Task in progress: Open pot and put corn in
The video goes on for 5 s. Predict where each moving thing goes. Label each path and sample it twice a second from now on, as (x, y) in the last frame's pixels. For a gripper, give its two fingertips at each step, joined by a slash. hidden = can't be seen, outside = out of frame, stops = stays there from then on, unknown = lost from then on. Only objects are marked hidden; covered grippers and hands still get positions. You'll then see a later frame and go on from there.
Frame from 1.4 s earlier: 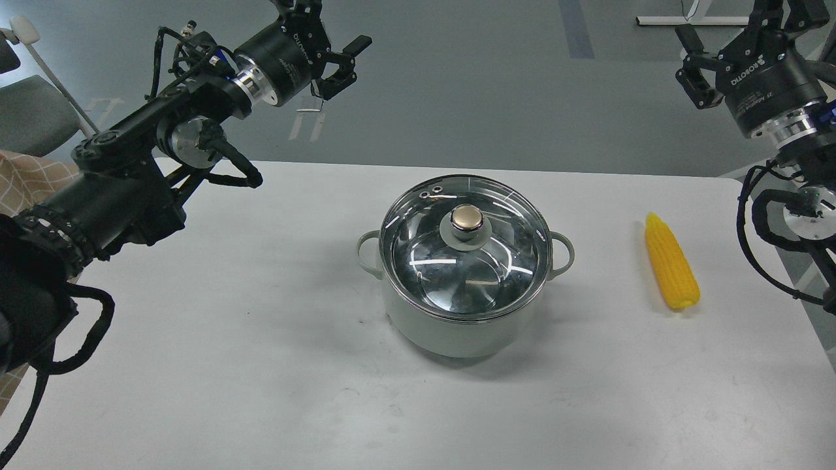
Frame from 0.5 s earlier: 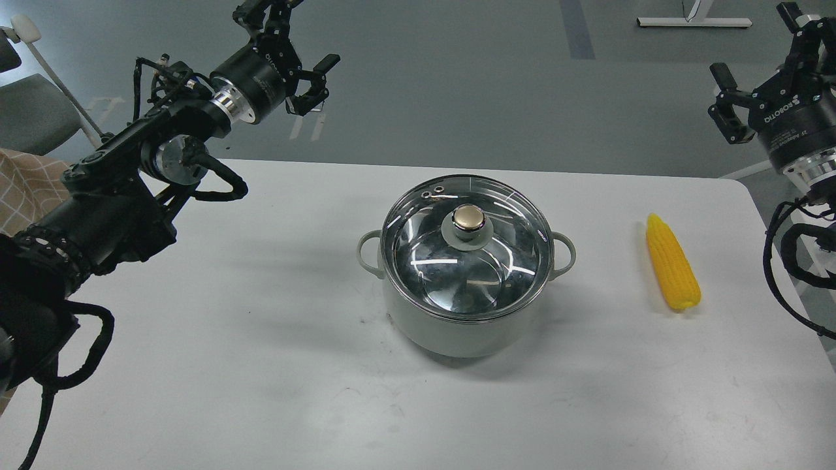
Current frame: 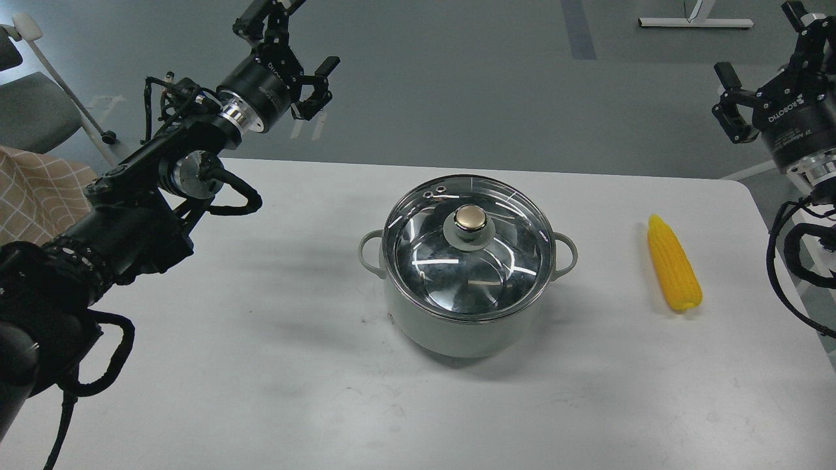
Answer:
glass pot lid: (466, 245) (466, 245) (466, 245) (466, 245) (466, 245) (466, 245) (466, 245) (473, 241) (465, 193) (315, 191) (244, 225)
robot's left gripper: (301, 1)/(334, 58) outside/(341, 54) outside/(399, 39) (505, 145)/(474, 97) (475, 221)/(452, 167) (478, 238)/(455, 190) (479, 242)/(461, 206) (479, 225)/(477, 221) (476, 173)/(474, 169) (327, 172)/(324, 165) (239, 208)/(235, 203)
robot's right gripper: (782, 9)/(719, 65) (785, 6)/(722, 62) outside/(747, 58) (819, 9)/(752, 66) (833, 14)/(762, 69) (832, 18)/(761, 72) (833, 19)/(763, 73) (831, 22)/(761, 76) (830, 24)/(761, 78) stops

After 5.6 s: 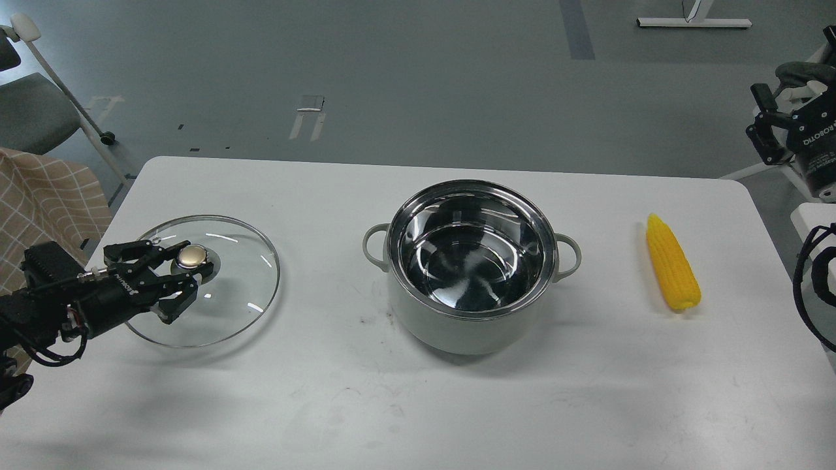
glass pot lid: (200, 281) (199, 289) (198, 292) (202, 298) stops
yellow corn cob: (673, 264) (673, 264) (673, 264) (673, 264) (673, 264) (673, 264) (673, 264) (673, 264) (658, 211) (628, 144) (500, 188)
robot's left gripper: (204, 259)/(200, 255) (207, 272)/(189, 260) (208, 281)/(174, 258) (205, 249)/(166, 226) (246, 48)/(213, 57) outside/(282, 20) outside/(291, 19) outside/(293, 17) outside/(295, 16) outside/(296, 16) outside/(309, 13)
robot's right gripper: (823, 33)/(756, 86) (822, 36)/(755, 88) (822, 36)/(755, 88) (823, 35)/(756, 88) (778, 62)/(760, 110) (699, 199)/(740, 202) (671, 249)/(714, 249) (648, 265)/(667, 265) (653, 255)/(653, 255) (614, 146)/(614, 146) (504, 195)/(504, 195)

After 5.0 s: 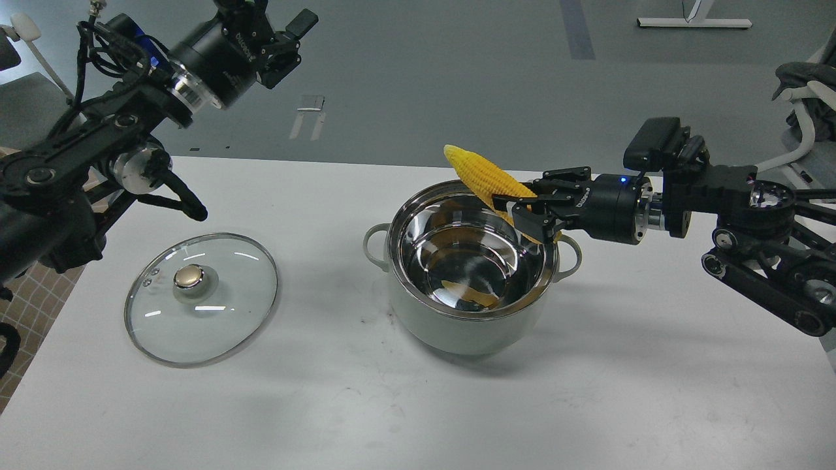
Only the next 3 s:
yellow corn cob: (496, 189) (477, 223) (468, 227) (473, 243) (478, 258) stops
robot's left gripper: outside/(309, 13) outside/(318, 16) outside/(318, 16) outside/(317, 16) outside/(315, 16) outside/(311, 9) outside/(342, 55)
robot's right gripper: (503, 197)/(503, 197) (481, 237)/(481, 237) (465, 243)/(472, 237) (461, 260)/(482, 237) (459, 242)/(487, 211) outside outside

